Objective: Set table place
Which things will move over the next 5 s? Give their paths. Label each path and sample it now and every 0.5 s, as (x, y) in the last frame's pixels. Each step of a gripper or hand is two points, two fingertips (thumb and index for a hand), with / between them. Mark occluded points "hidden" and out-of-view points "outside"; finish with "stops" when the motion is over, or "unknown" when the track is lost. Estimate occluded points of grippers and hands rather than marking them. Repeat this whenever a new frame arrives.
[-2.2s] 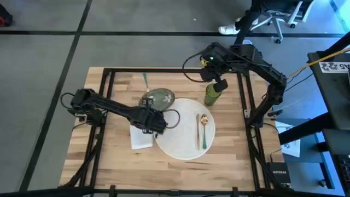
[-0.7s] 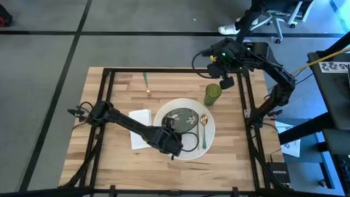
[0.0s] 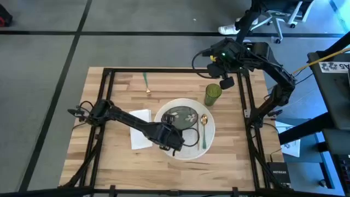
left gripper: (170, 123)/(171, 126) (170, 125)/(171, 128) (170, 127)/(171, 130) (169, 128)/(171, 130) (169, 128)/(171, 131) (169, 129)/(171, 131) (170, 129)/(172, 132) (171, 130)/(173, 133) (181, 135)/(184, 137) (174, 131)/(176, 133) (170, 127)/(173, 129)
right gripper: (213, 76)/(221, 78) (213, 76)/(221, 78) (213, 78)/(220, 80) (212, 89)/(217, 91) (211, 100)/(214, 102) (210, 109)/(211, 111) (212, 112)/(213, 113) (214, 112)/(214, 113) (211, 114)/(212, 116) stops

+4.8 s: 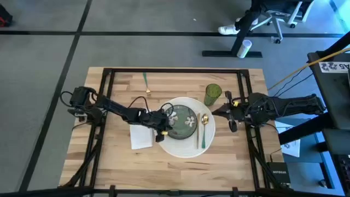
left gripper: (170, 127)/(173, 129) (170, 127)/(172, 129) (168, 128)/(171, 130) (167, 130)/(170, 132) (166, 131)/(168, 133) (164, 126)/(166, 128) (162, 122)/(163, 123) (160, 115)/(161, 117) (158, 106)/(159, 107) (150, 92)/(153, 93) (147, 95)/(155, 94)
human hand: outside outside outside outside outside outside outside outside outside (128, 196)/(124, 189) (133, 196)/(141, 186)

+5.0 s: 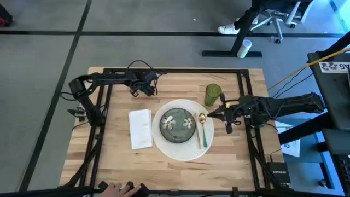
left gripper: (147, 95)/(155, 94) (148, 97)/(154, 97) (148, 98)/(154, 97) (149, 100)/(153, 99) (151, 102)/(152, 102) (146, 109)/(147, 109) (139, 118)/(141, 118) (136, 123)/(138, 123) stops
right gripper: (207, 114)/(207, 116) (207, 115)/(207, 117) (207, 115)/(207, 117) (207, 115)/(207, 117) (207, 115)/(207, 117) (208, 116)/(208, 118) (209, 118)/(210, 119) (210, 120)/(211, 121) stops

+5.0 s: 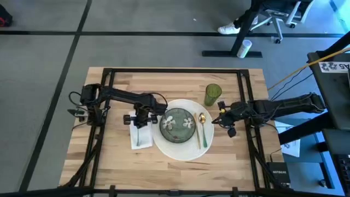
left gripper: (138, 124)/(139, 124) (143, 124)/(144, 124) (144, 125)/(147, 125) (143, 127)/(148, 127) (142, 126)/(148, 127) (139, 127)/(146, 127) (138, 128)/(144, 128) (137, 128)/(143, 128) (136, 129)/(142, 129) (133, 126)/(139, 126) (129, 119)/(135, 119)

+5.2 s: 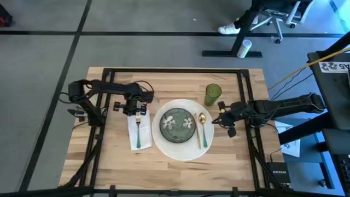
left gripper: (129, 115)/(134, 115) (129, 117)/(133, 117) (129, 119)/(133, 118) (130, 120)/(132, 119) (130, 117)/(133, 117) (130, 106)/(133, 106) (132, 98)/(134, 99) (135, 97)/(137, 98) (138, 97)/(140, 98) (141, 96)/(142, 97) (142, 101)/(142, 102)

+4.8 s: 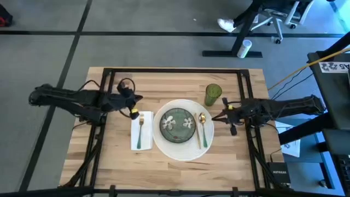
left gripper: (143, 96)/(143, 97) (140, 107)/(141, 108) (138, 115)/(138, 117) (137, 120)/(137, 122) (135, 122)/(135, 124) (132, 119)/(132, 120) (134, 114)/(134, 115) stops
right gripper: (211, 118)/(212, 120) (217, 117)/(217, 118) (219, 115)/(220, 117) (218, 116)/(218, 117) (218, 120)/(218, 121) (218, 120)/(218, 121) (216, 117)/(217, 119) (215, 114)/(216, 115) stops

